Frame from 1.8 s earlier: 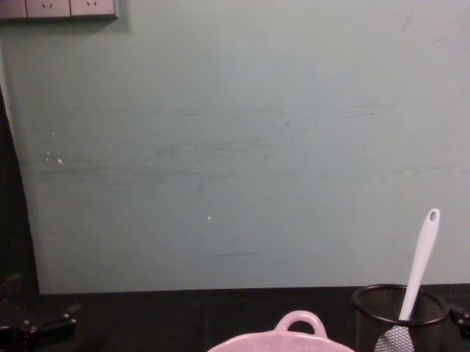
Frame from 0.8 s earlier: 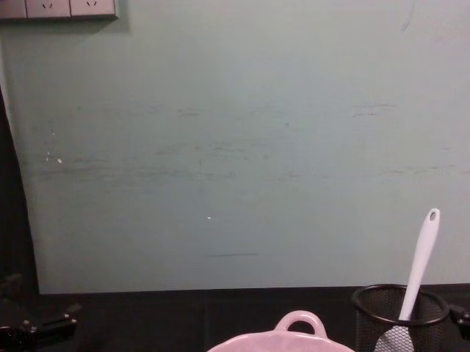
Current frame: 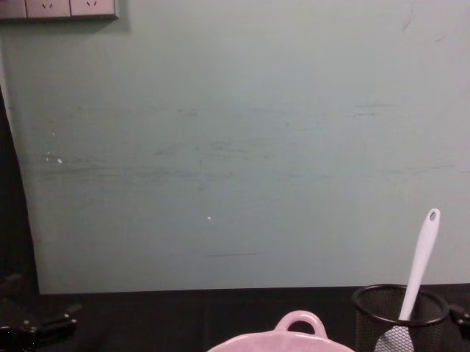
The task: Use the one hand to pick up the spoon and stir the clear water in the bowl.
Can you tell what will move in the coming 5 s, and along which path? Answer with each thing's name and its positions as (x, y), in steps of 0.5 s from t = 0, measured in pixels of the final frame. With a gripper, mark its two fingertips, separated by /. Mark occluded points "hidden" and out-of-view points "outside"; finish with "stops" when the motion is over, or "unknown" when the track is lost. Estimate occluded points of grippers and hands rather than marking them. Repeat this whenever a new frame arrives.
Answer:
white silicone spatula: (410, 297) (410, 297) (410, 297) (410, 297) (410, 297) (410, 297) (410, 297) (412, 291) (413, 275) (409, 226) (405, 207)
robot's right gripper: (457, 313)/outside (457, 313)/outside outside (466, 259)/outside (419, 237)/(452, 263) (404, 213)/(428, 240) (400, 221)/(416, 240) (410, 223)/(416, 230) (414, 204)/(419, 206) (399, 138)/(403, 137) (392, 115)/(396, 114)

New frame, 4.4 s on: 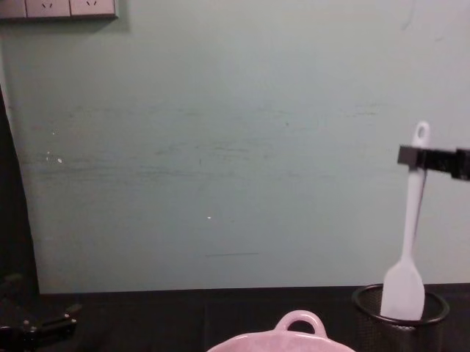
white silicone spatula: (410, 230) (406, 211) (403, 196) (386, 194) (332, 209) (286, 258) (272, 286) (258, 295) (252, 298) stops
robot's right gripper: (403, 151)/(408, 150) (391, 114)/(396, 113) (392, 116)/(397, 115) (392, 117)/(396, 116) (311, 113)/(315, 113) (267, 185)/(272, 182) (256, 212)/(261, 208) (234, 221)/(240, 218) (273, 215)/(279, 213) (299, 217)/(304, 214) (249, 225)/(255, 222)

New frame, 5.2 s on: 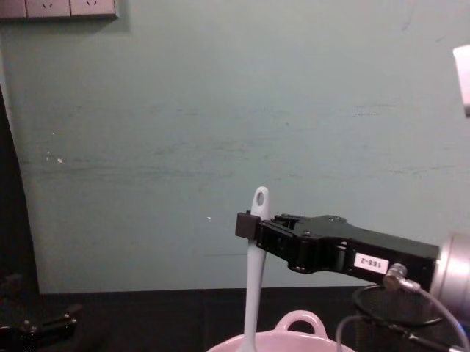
white silicone spatula: (253, 301) (260, 304) (267, 307) (264, 305) (261, 294) (302, 287) (304, 293) (260, 298) (273, 291) (310, 290) (306, 291)
robot's right gripper: (241, 222)/(247, 220) (280, 213)/(285, 211) (294, 220)/(300, 217) (246, 226)/(252, 223) (240, 221)/(246, 220) (304, 209)/(309, 207) (299, 221)/(305, 219) (245, 225)/(252, 222) (255, 219)/(261, 217) (305, 215)/(311, 213) (279, 227)/(285, 224)

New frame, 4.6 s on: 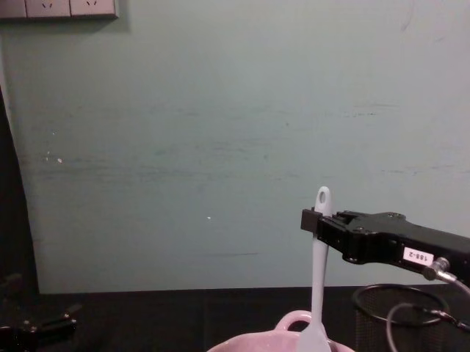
white silicone spatula: (318, 290) (303, 291) (288, 293) (282, 295) (313, 296) (259, 307) (251, 298) (301, 287) (290, 292) (260, 300) (265, 301)
robot's right gripper: (307, 218)/(313, 215) (266, 228)/(273, 225) (232, 222)/(239, 220) (280, 218)/(286, 217) (299, 223)/(305, 220) (246, 231)/(253, 227) (229, 218)/(235, 216) (296, 212)/(302, 210) (294, 223)/(300, 220) (229, 236)/(236, 233) (255, 231)/(262, 229)

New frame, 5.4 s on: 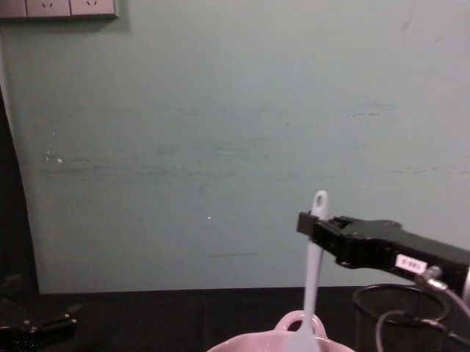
white silicone spatula: (311, 292) (306, 304) (247, 321) (262, 311) (311, 297) (291, 314) (248, 313) (263, 312) (278, 310) (297, 299) (332, 251)
robot's right gripper: (303, 220)/(310, 219) (296, 233)/(303, 230) (222, 246)/(229, 242) (249, 233)/(255, 231) (308, 222)/(314, 219) (276, 239)/(283, 236) (227, 231)/(234, 228) (266, 226)/(272, 224) (308, 221)/(314, 219) (263, 230)/(270, 226) (230, 206)/(237, 203)

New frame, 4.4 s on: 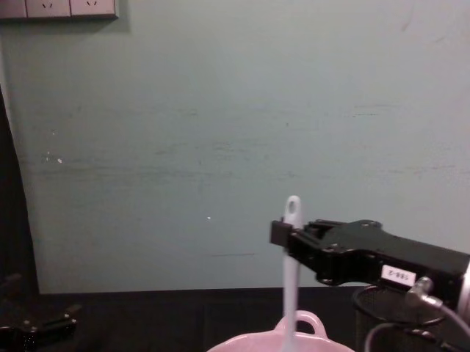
white silicone spatula: (290, 308) (325, 261) (360, 213) (390, 184) (395, 229) (400, 268) (406, 286) (414, 297) (417, 301) stops
robot's right gripper: (279, 230)/(286, 226) (228, 219)/(235, 216) (303, 118)/(309, 116) (386, 102)/(391, 101) (395, 158)/(400, 157) (394, 201)/(399, 202) (399, 221)/(403, 222) (409, 242)/(425, 247) (418, 249)/(452, 253) outside (466, 321)/outside

